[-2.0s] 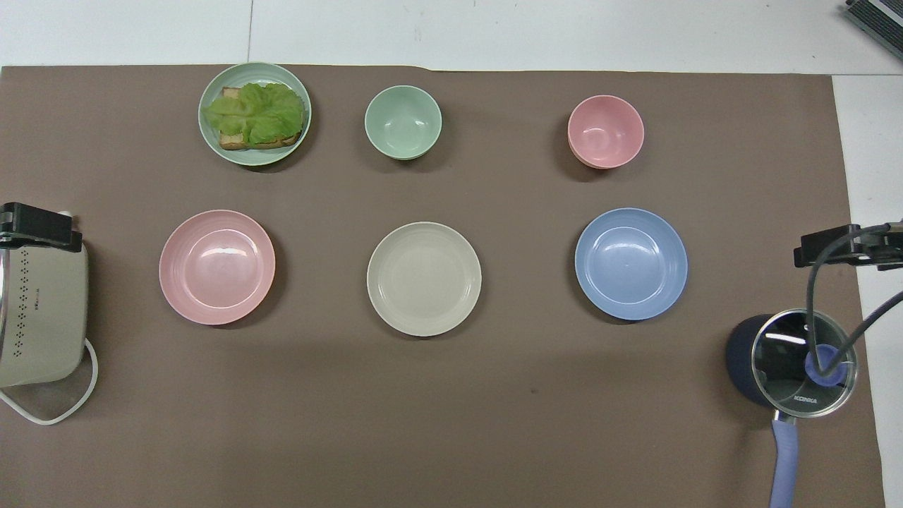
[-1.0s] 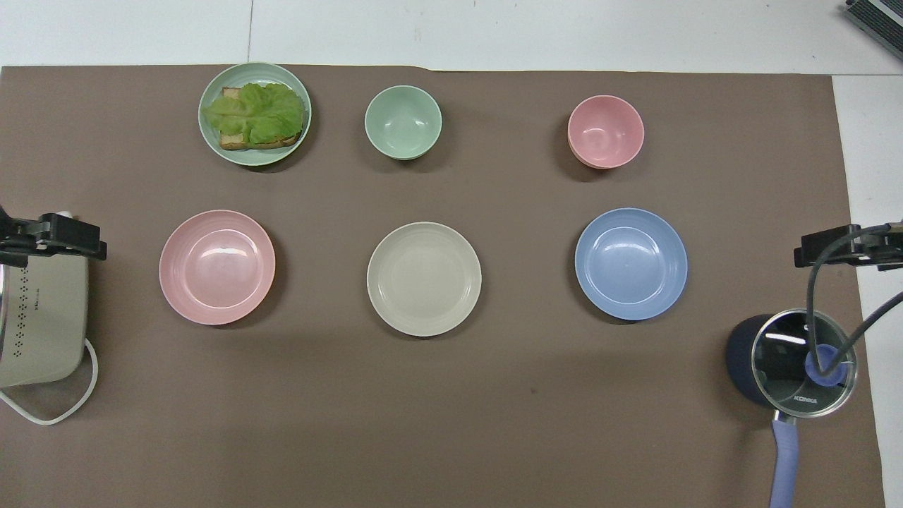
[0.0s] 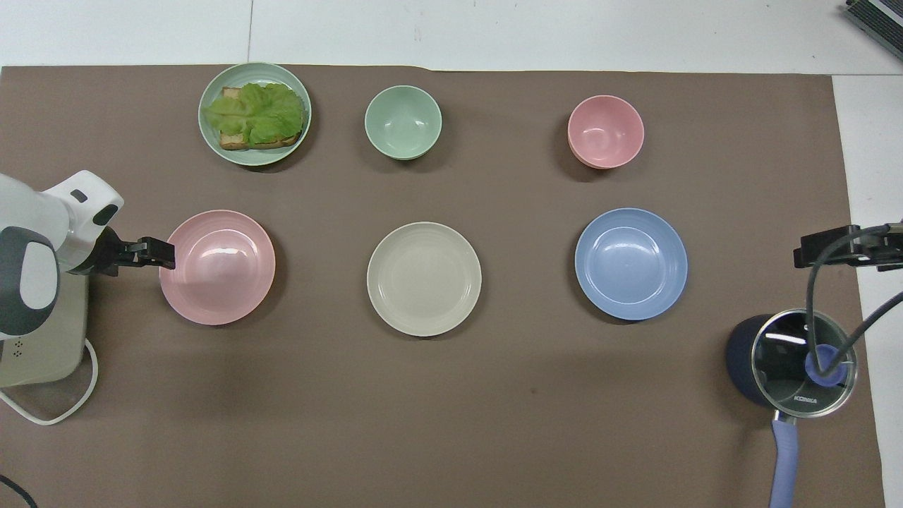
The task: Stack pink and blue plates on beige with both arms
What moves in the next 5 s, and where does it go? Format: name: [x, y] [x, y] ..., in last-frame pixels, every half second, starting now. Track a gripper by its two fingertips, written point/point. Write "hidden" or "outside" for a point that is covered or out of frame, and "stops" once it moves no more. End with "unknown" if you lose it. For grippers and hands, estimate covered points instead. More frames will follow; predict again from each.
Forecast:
pink plate: [217, 267] [217, 267] [217, 267] [215, 271] [213, 279] [241, 277] [335, 269] [402, 270] [421, 281] stops
robot's left gripper: [169, 261]/[115, 268] [184, 268]/[133, 275] [172, 275]/[149, 278] [161, 277]/[158, 277] [154, 282]/[152, 282] [172, 275]/[169, 275] [273, 268]/[271, 268] [349, 277]/[347, 277] [365, 288]/[363, 288] [369, 284]/[359, 286] [382, 275]/[333, 284]

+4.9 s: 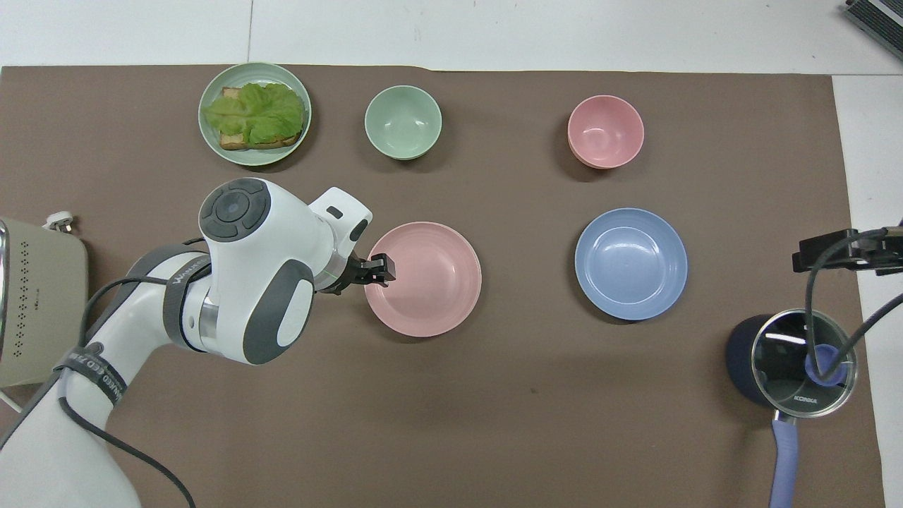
blue plate: [631, 264] [631, 264] [631, 264] [631, 264] [631, 264] [631, 264] [635, 261] [646, 260] [572, 255] [490, 254] [429, 261]
robot's left gripper: [382, 278]/[340, 286] [316, 249]/[266, 259] [208, 238]/[154, 243] [151, 224]/[85, 227] [115, 221]/[39, 224] [109, 225]/[33, 227] stops
robot's right gripper: [878, 266]/[800, 263] [862, 256]/[787, 252] [795, 245]/[732, 242] [735, 238]/[684, 236] [710, 252]/[665, 248] [692, 256]/[668, 255] [683, 254]/[680, 254] [709, 249]/[706, 250] [656, 242]/[654, 242] [548, 248]/[545, 248] [487, 262]/[484, 262]

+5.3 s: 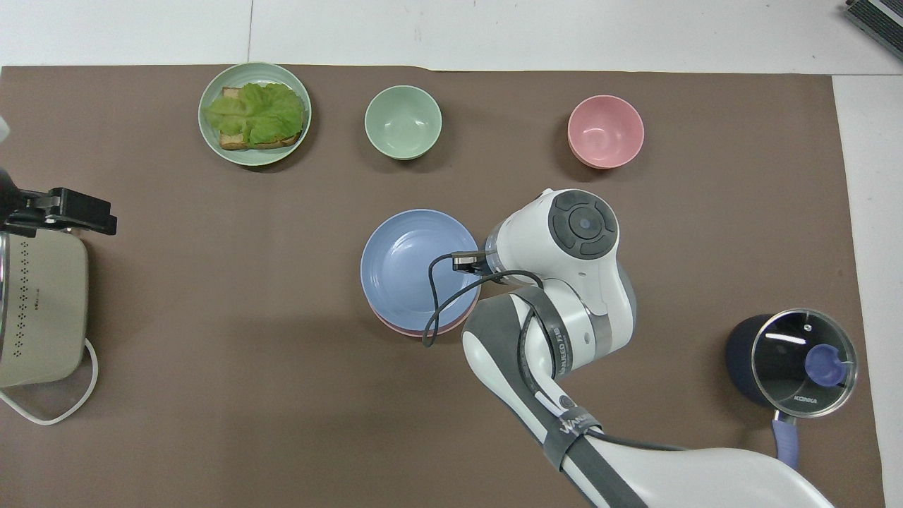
robot's right gripper: [481, 269]/[478, 269] [485, 274]/[482, 274] [484, 272]/[482, 272] [492, 273]/[475, 273] [543, 237]/[492, 233] [639, 215]/[581, 210] [747, 225]/[683, 216] [820, 240]/[753, 231] outside/[823, 237] outside/[824, 240] [889, 254]/[808, 250]

